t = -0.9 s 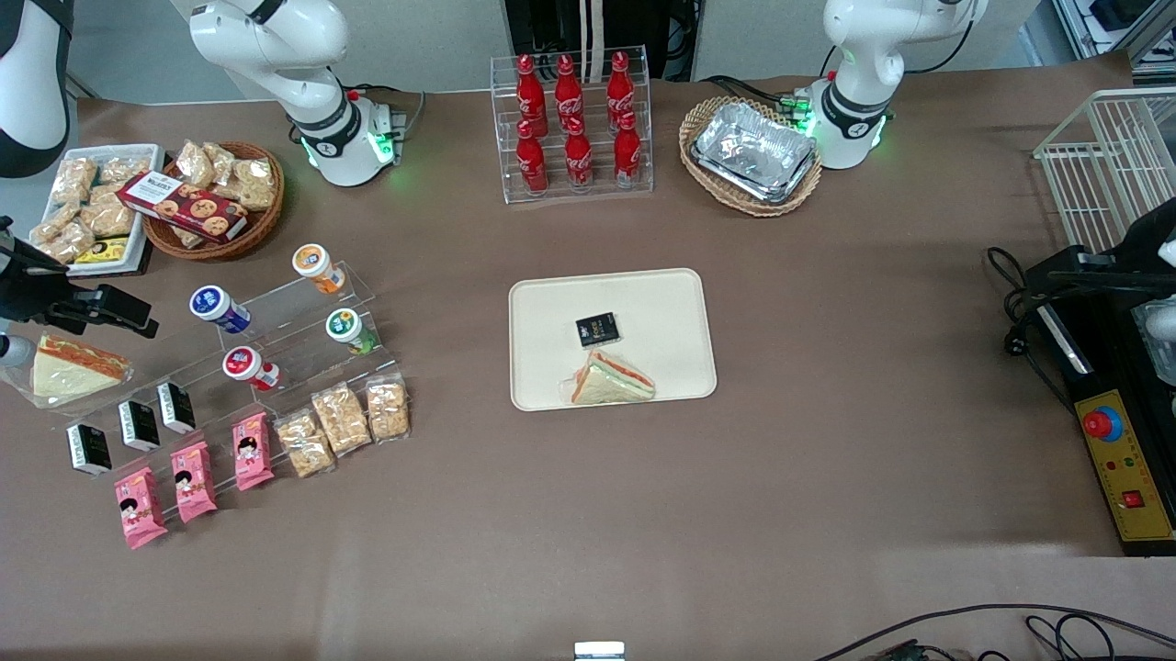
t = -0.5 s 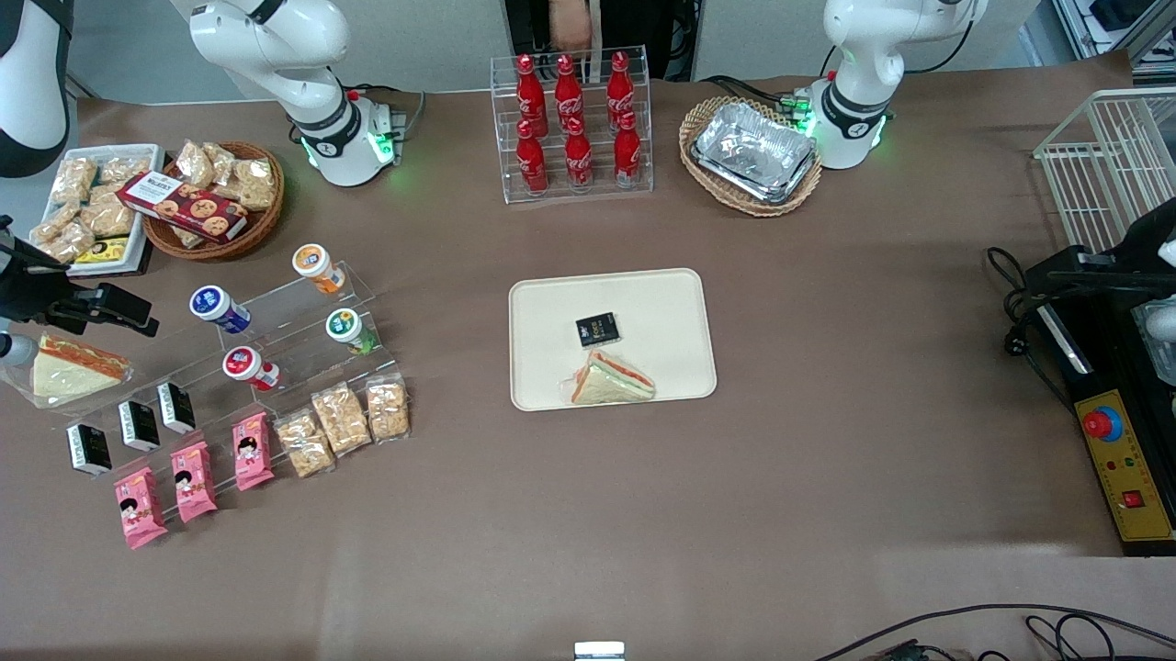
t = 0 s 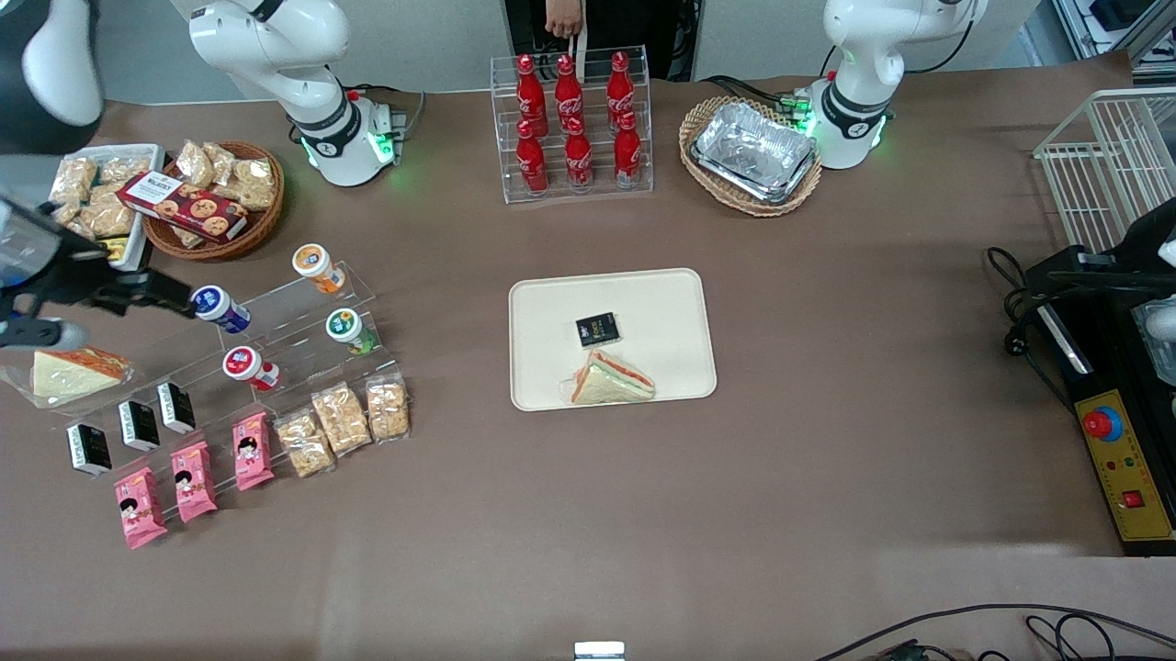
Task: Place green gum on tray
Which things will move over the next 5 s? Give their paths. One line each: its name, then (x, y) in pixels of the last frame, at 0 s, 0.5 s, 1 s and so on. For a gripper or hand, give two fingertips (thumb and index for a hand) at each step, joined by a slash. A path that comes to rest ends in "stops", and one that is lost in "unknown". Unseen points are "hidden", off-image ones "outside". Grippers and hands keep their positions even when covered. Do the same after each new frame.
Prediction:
green gum bottle: (351, 330) (351, 330) (351, 330) (351, 330) (351, 330) (351, 330) (351, 330) (351, 330) (316, 320) (243, 280) hidden
human hand: (579, 28)/(570, 39) (599, 35)/(592, 44) (608, 37)/(600, 46) (613, 37)/(604, 47) (607, 35)/(598, 46) (601, 37)/(592, 48) (606, 39)/(596, 50) (628, 25)/(617, 38) outside outside outside
gripper: (133, 310)/(197, 312) (238, 240)/(300, 244) (267, 228)/(326, 229) (298, 280)/(353, 282) (312, 311)/(364, 312) (325, 321)/(374, 322) (333, 323)/(374, 324) (341, 324)/(371, 325) (300, 310)/(333, 309) (227, 266)/(266, 263) (354, 252)/(393, 256)

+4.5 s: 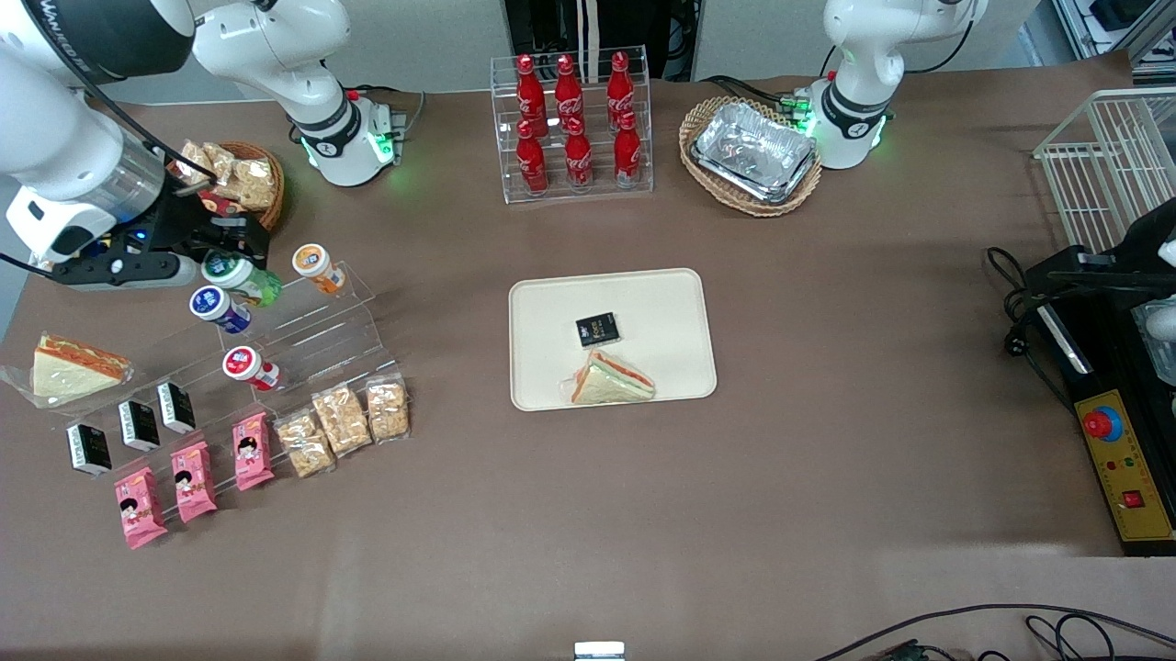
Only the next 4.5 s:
green gum bottle: (241, 279) hidden hidden hidden hidden hidden (540, 305) stops
gripper: (228, 266)/(268, 263) (358, 252)/(397, 255) (481, 284)/(515, 287) (521, 294)/(550, 297) (533, 297)/(561, 298) (524, 297)/(568, 299) (471, 288)/(525, 293) (353, 316)/(414, 325) (185, 342)/(250, 346) (84, 365)/(153, 362)

